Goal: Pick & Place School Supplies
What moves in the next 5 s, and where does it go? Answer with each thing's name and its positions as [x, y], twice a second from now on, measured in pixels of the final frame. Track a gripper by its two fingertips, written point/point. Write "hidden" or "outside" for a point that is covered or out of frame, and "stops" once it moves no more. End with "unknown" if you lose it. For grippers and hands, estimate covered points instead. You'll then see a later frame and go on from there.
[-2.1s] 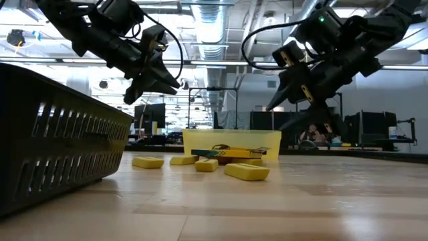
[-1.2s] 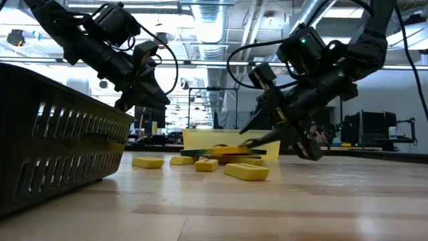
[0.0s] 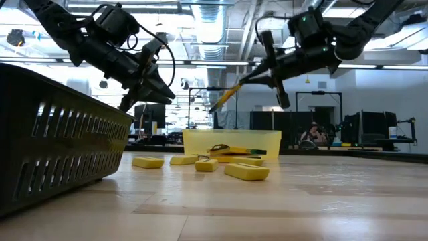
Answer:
yellow and green crayon box: [225, 98] [243, 116] [249, 131] [241, 153] stops
yellow and green crayon box: [237, 151] [237, 151] [237, 151] [237, 151] [237, 151] [237, 151] [237, 151] [237, 151] [237, 151] [236, 150] [246, 137]
robot's left gripper: [172, 102]/[175, 98] [174, 100]/[176, 95] [174, 99]/[177, 94] [175, 97]/[178, 92] [172, 100]/[173, 96] [194, 100]/[192, 100] [216, 123]/[213, 128] [216, 141]/[212, 147] [222, 140]/[218, 147] [223, 146]/[220, 151] [223, 141]/[223, 141]
robot's right gripper: [239, 82]/[239, 82] [257, 107]/[257, 107] [255, 98]/[259, 104] [249, 64]/[251, 80] [250, 77]/[255, 92] [245, 69]/[250, 84] [240, 58]/[244, 73] [241, 58]/[244, 73] [240, 51]/[242, 65] stops

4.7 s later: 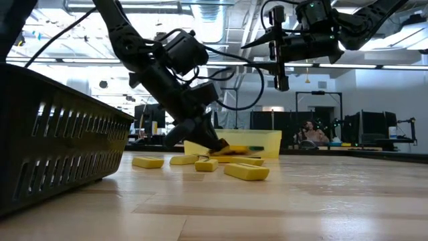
yellow and green crayon box: [235, 149] [253, 129] [240, 69] [211, 24] hidden hidden hidden hidden hidden hidden hidden
robot's left gripper: [220, 147]/[220, 148] [237, 110]/[237, 110] [223, 56]/[223, 56] outside outside outside outside outside outside outside outside
robot's right gripper: [240, 50]/[242, 64] [240, 40]/[241, 54] [250, 4]/[247, 18] outside/[247, 6] outside outside outside outside outside outside outside

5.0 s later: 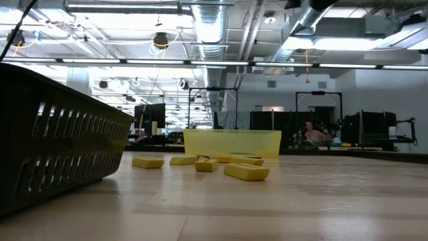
robot's left gripper: outside outside outside outside [208, 19]/[206, 14] [201, 49]/[200, 46] [200, 51]/[200, 48] [205, 70]/[204, 64] [179, 119]/[181, 111] [176, 137]/[182, 127] [185, 160]/[193, 150]
robot's right gripper: outside outside outside outside [248, 49]/[249, 50] [236, 97]/[237, 98] [233, 78]/[239, 89] [243, 5]/[244, 17] outside outside outside

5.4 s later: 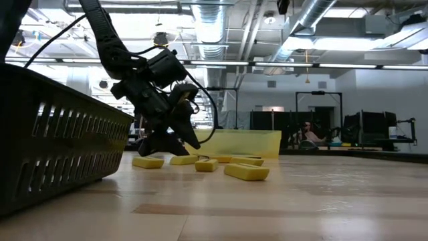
yellow and green crayon box: [229, 159] [232, 159] [235, 158] [235, 159] [236, 159] [240, 159] [246, 154] [259, 142] [260, 110] [251, 91] [237, 110]
yellow eraser: [247, 162] [247, 162] [247, 162] [247, 162] [247, 162] [246, 162] [252, 163] [257, 163] stops
robot's left gripper: [190, 159]/[198, 150] [200, 152]/[208, 142] [203, 148]/[207, 142] [190, 158]/[197, 149] [191, 158]/[198, 148] [201, 163]/[208, 151] [206, 158]/[206, 157] [238, 118]/[238, 118] [258, 73]/[258, 73] [243, 56]/[243, 56] [233, 91]/[233, 91]

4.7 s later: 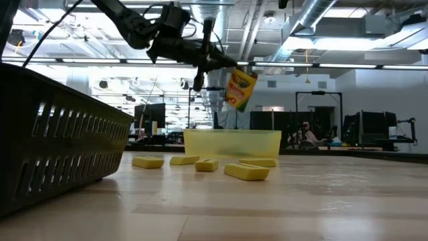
yellow and green crayon box: [240, 89] [235, 123] [223, 143] [218, 151] stops
robot's left gripper: [237, 64]/[237, 64] [233, 99]/[233, 99] [233, 85]/[235, 78] outside outside outside [223, 2]/outside [217, 15]/[216, 10] [209, 42]/[210, 38] [204, 64]/[205, 59] [204, 63]/[205, 58]
robot's right gripper: outside outside outside outside outside outside outside outside [251, 18]/[249, 26] [276, 62]/[275, 71] [237, 75]/[240, 83]

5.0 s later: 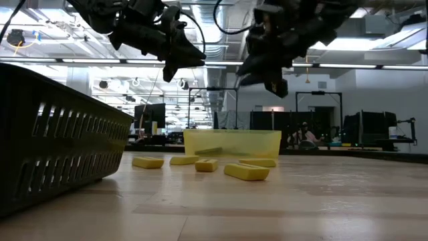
robot's left gripper: [204, 63]/[205, 58] [206, 58]/[206, 53] [206, 57]/[206, 51] [206, 57]/[207, 52] [207, 59]/[207, 55] [206, 60]/[207, 55] [206, 61]/[206, 56] [206, 62]/[206, 57] [205, 63]/[205, 59] [206, 74]/[206, 70] [206, 82]/[207, 78]
robot's right gripper: [237, 75]/[240, 83] [255, 89]/[257, 92] [265, 114]/[265, 114] [256, 126]/[256, 126] [262, 141]/[262, 141] [256, 141]/[256, 141] [258, 143]/[258, 143] [262, 146]/[262, 146] [244, 163]/[244, 163] [246, 166]/[246, 166] [260, 175]/[260, 175]

